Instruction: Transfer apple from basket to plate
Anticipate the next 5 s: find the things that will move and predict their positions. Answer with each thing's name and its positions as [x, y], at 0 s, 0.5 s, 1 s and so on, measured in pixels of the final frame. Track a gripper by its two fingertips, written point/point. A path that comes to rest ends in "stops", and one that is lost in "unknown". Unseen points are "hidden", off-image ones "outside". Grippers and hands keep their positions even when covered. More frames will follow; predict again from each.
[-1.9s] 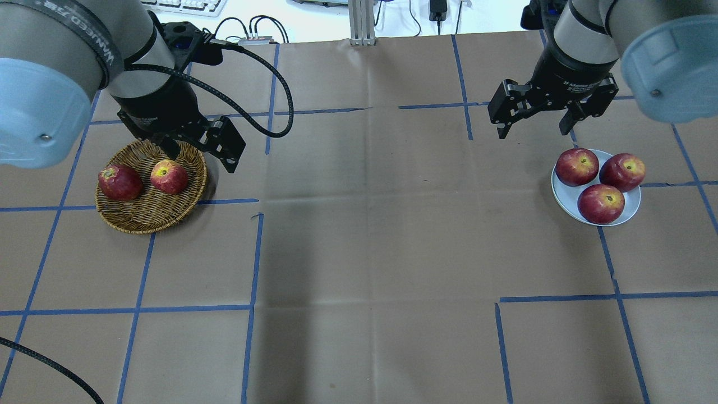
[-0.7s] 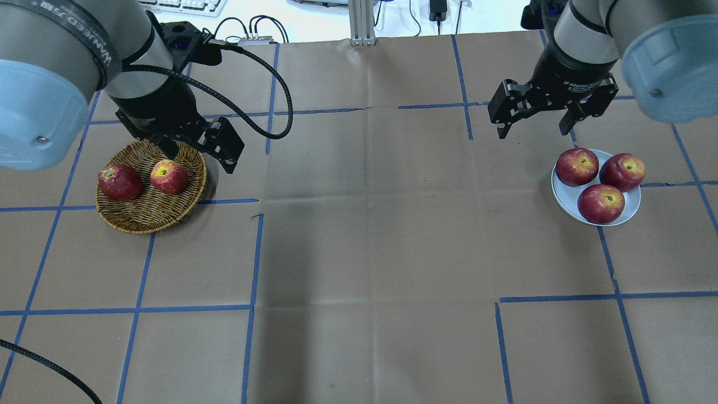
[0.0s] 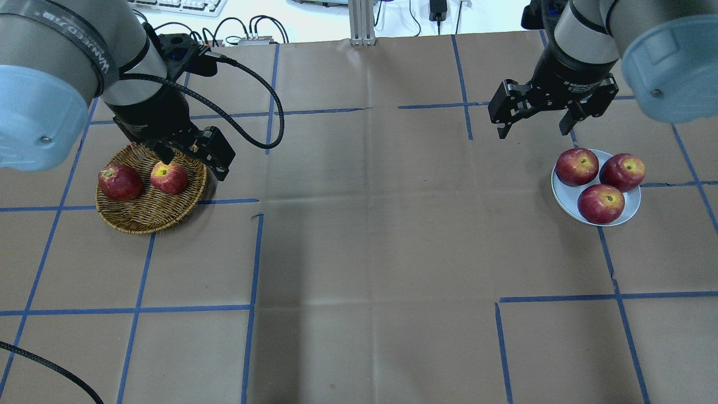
red-yellow apple: [169, 177] [169, 177] [169, 177] [168, 177] [165, 177] [169, 175] [224, 165] [278, 156] [334, 166] [355, 174] [365, 178]
robot's left gripper: [173, 160]/[222, 175] [145, 167]/[187, 182] [139, 168]/[175, 181] [144, 167]/[176, 179] [155, 178]/[185, 189] [163, 180]/[180, 186] [184, 156]/[203, 162] [265, 156]/[286, 160] [327, 172]/[347, 175] [347, 179]/[367, 183] [357, 182]/[376, 186]

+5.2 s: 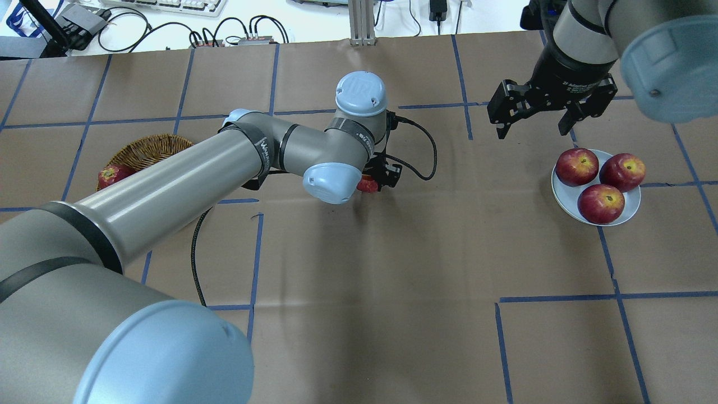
red-yellow apple: [368, 178] [369, 177] [369, 177] [369, 177] [369, 177] [369, 177] [369, 177] [369, 178] [369, 179] [369, 178] [378, 164]
robot's left gripper: [358, 182]/[378, 186] [355, 175]/[383, 180] [331, 135]/[373, 142] [268, 101]/[321, 110] [194, 114]/[253, 125] [186, 150]/[244, 162] [185, 161]/[242, 173] stops
robot's right gripper: [502, 133]/[559, 131] [502, 133]/[559, 130] [502, 133]/[559, 130] [502, 133]/[558, 131] [493, 131]/[548, 129] [421, 141]/[471, 141] [364, 161]/[408, 164] [351, 177]/[390, 180] [352, 180]/[389, 183] [358, 178]/[384, 180] [368, 163]/[389, 165]

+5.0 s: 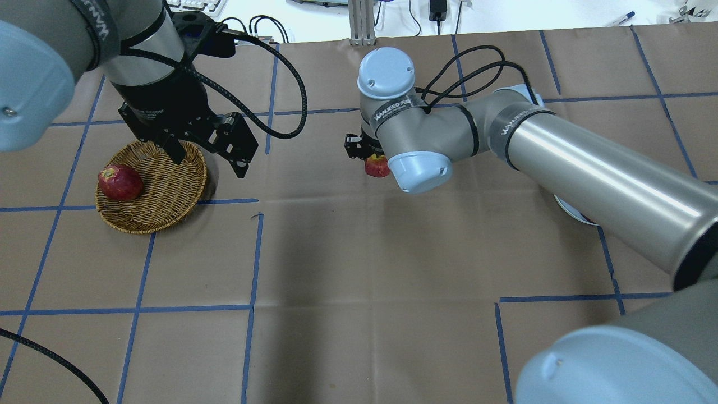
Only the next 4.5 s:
red-yellow apple: [379, 163] [487, 137] [588, 146] [626, 159] [620, 165] [616, 167] stops
robot's right gripper: [372, 160]/[394, 163] [471, 138]/[496, 138] [585, 146]/[611, 144] [606, 164]/[631, 163] [602, 168]/[625, 167] [599, 164]/[641, 161] [609, 139]/[656, 136] [565, 133]/[618, 130] [516, 152]/[574, 149] [502, 155]/[561, 153]

